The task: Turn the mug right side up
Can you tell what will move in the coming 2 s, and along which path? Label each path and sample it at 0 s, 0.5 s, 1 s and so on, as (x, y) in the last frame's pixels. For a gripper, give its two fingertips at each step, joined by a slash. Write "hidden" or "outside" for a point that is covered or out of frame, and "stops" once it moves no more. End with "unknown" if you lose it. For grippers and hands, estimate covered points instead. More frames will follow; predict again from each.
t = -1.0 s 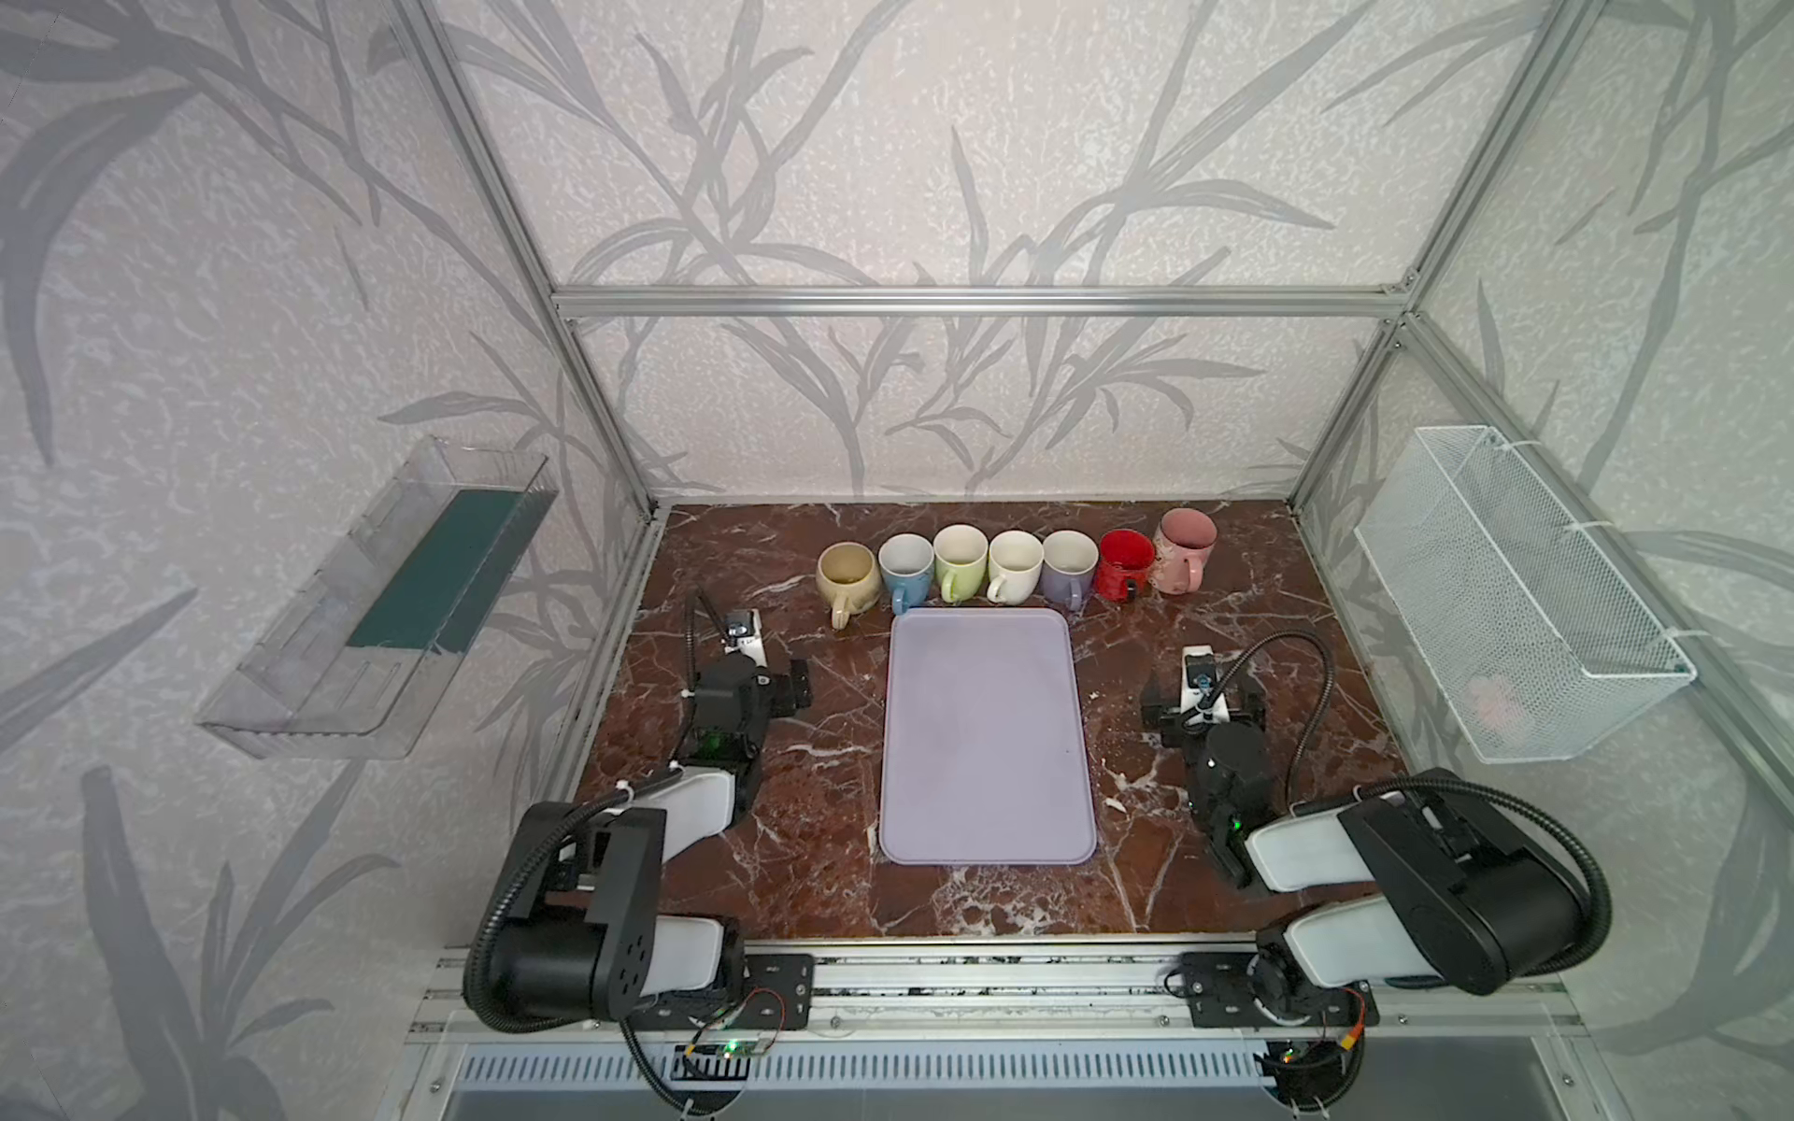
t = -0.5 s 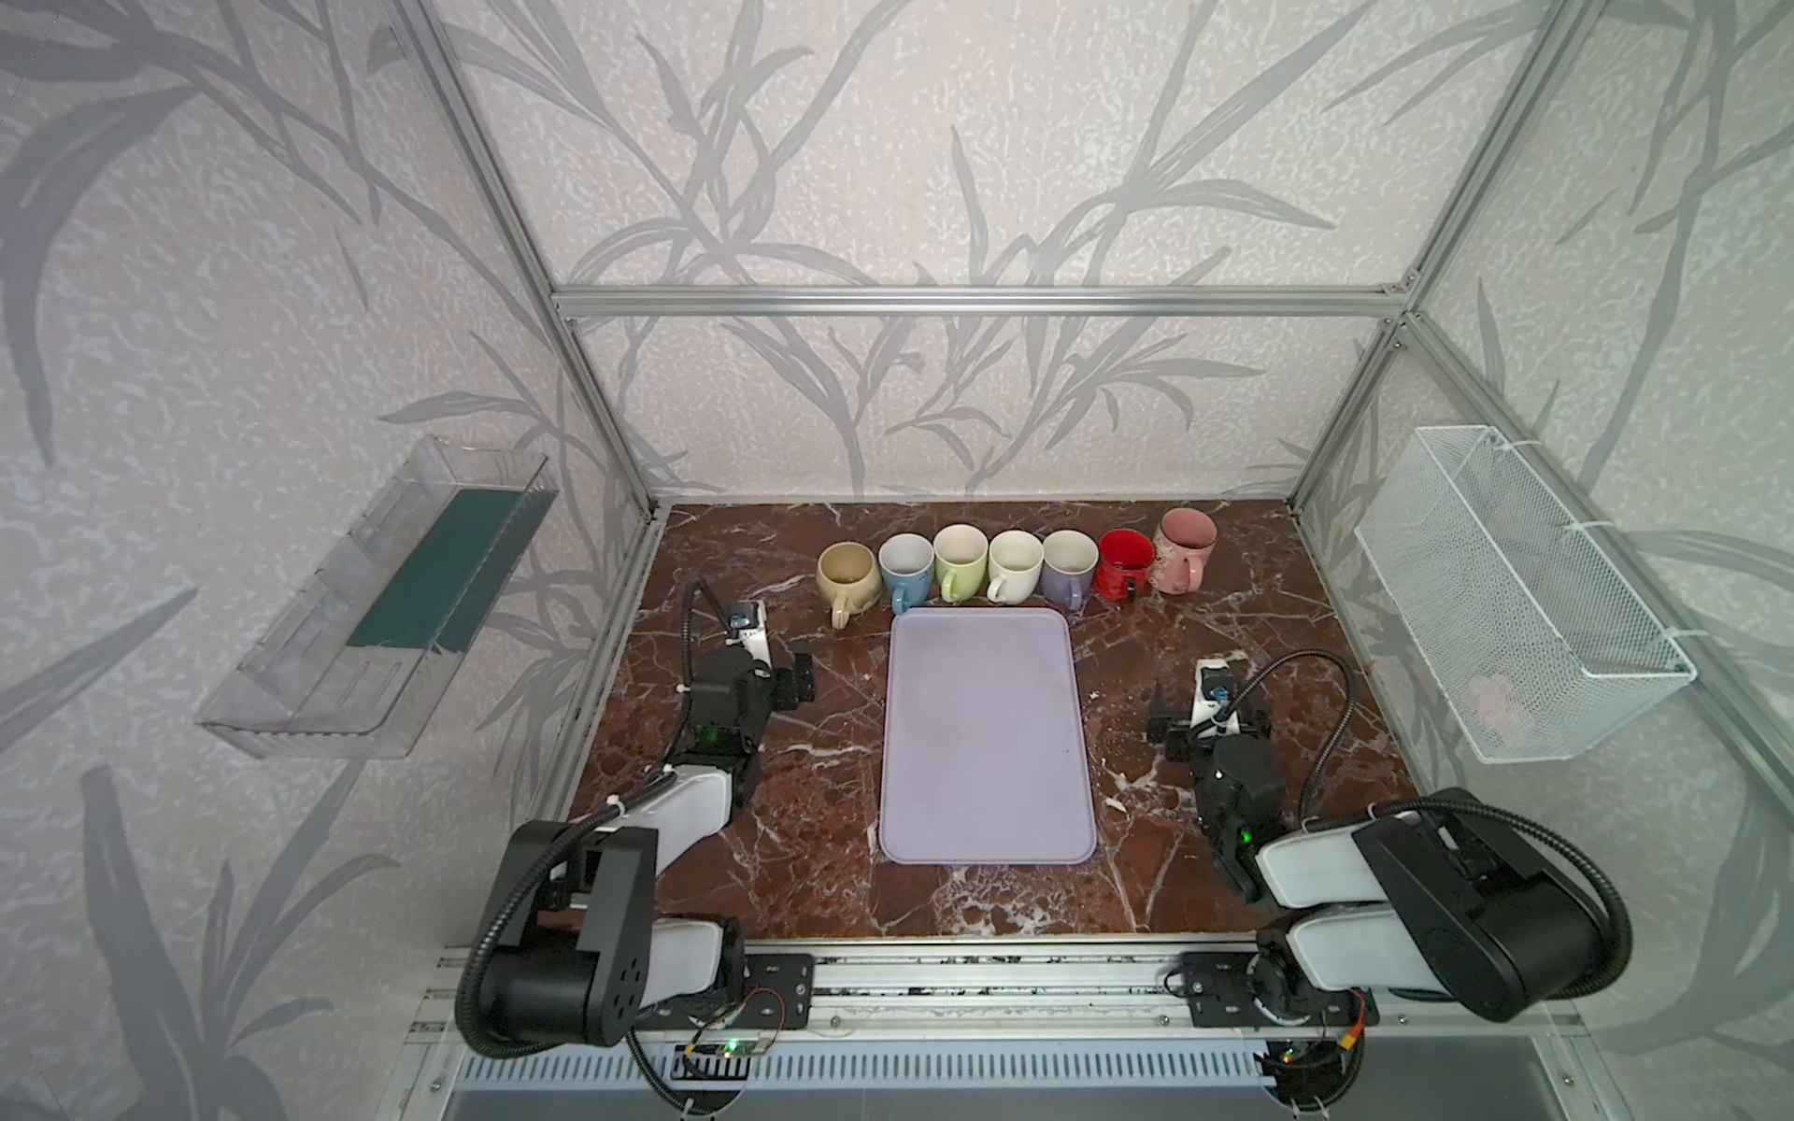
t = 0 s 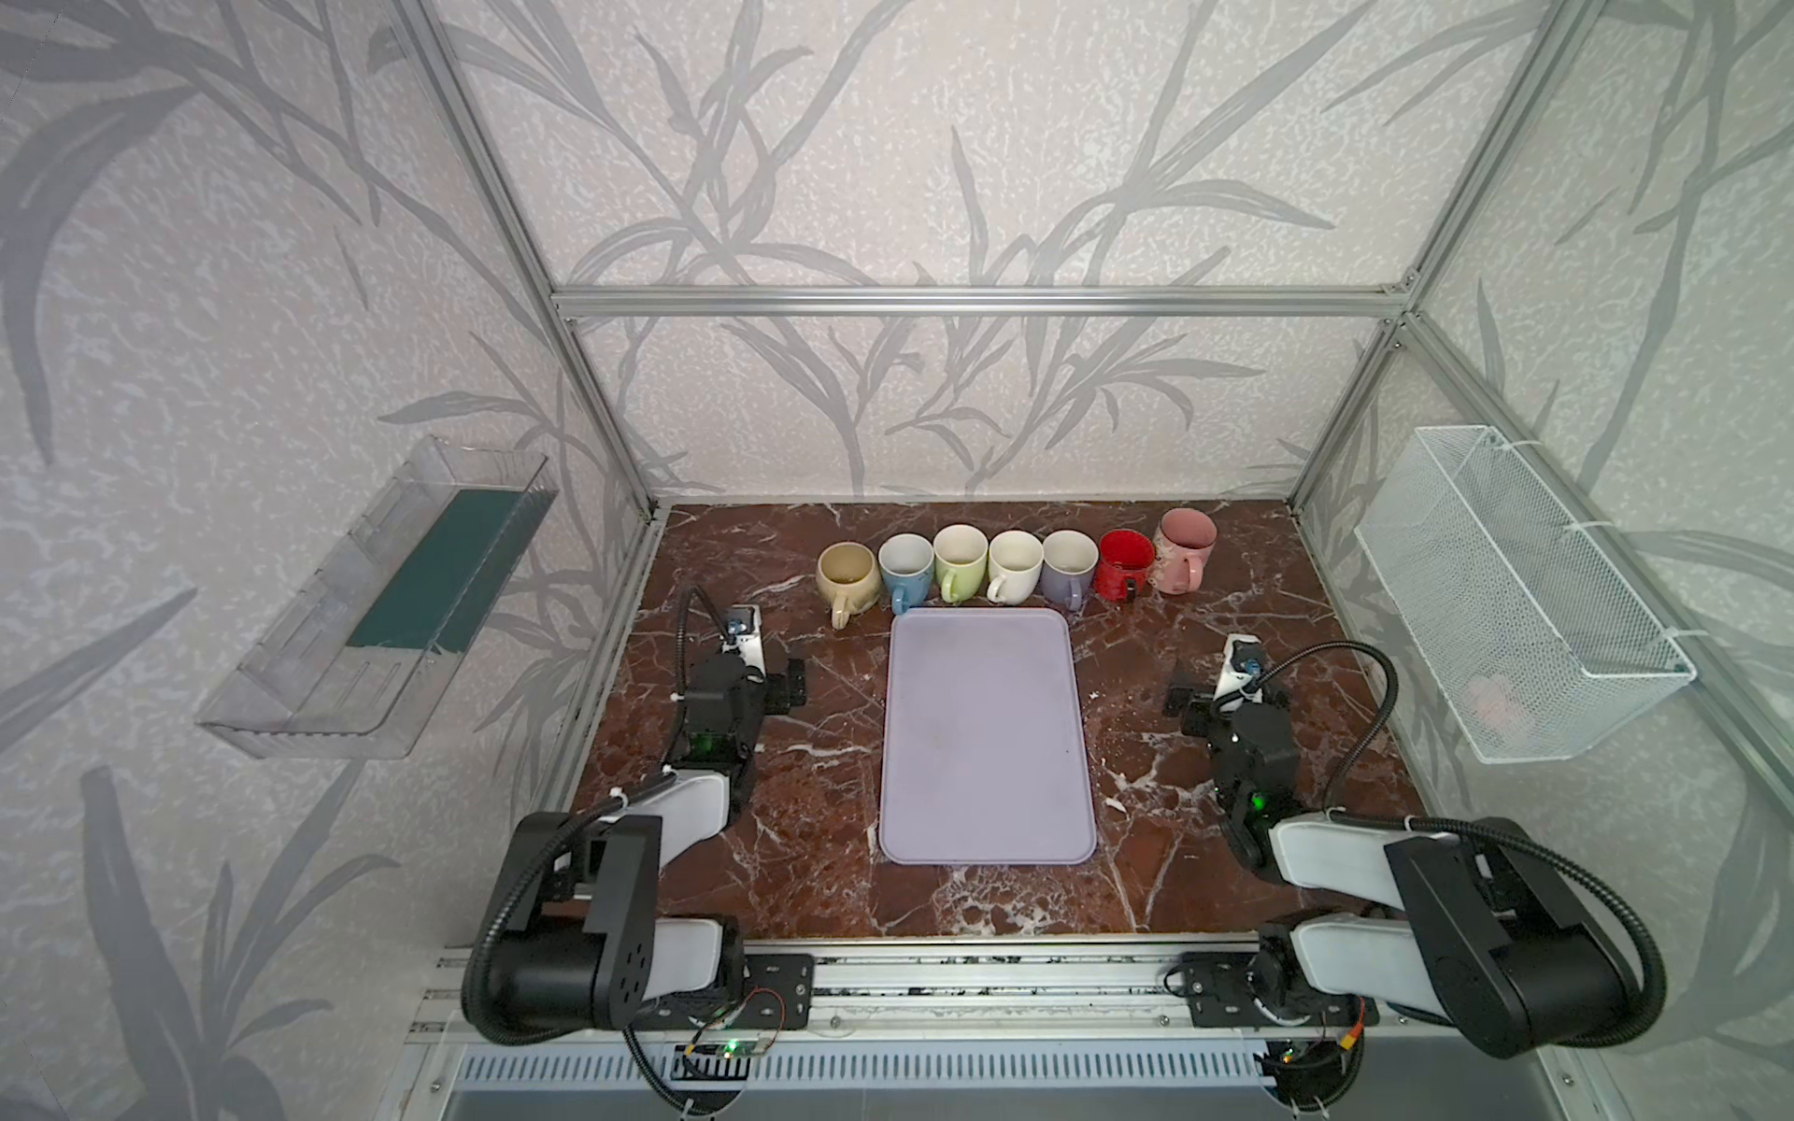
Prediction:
robot's right gripper: (1180, 660)/(1254, 667) (1173, 675)/(1246, 677) (1165, 641)/(1234, 639) (1144, 652)/(1212, 642) (1142, 653)/(1208, 642)

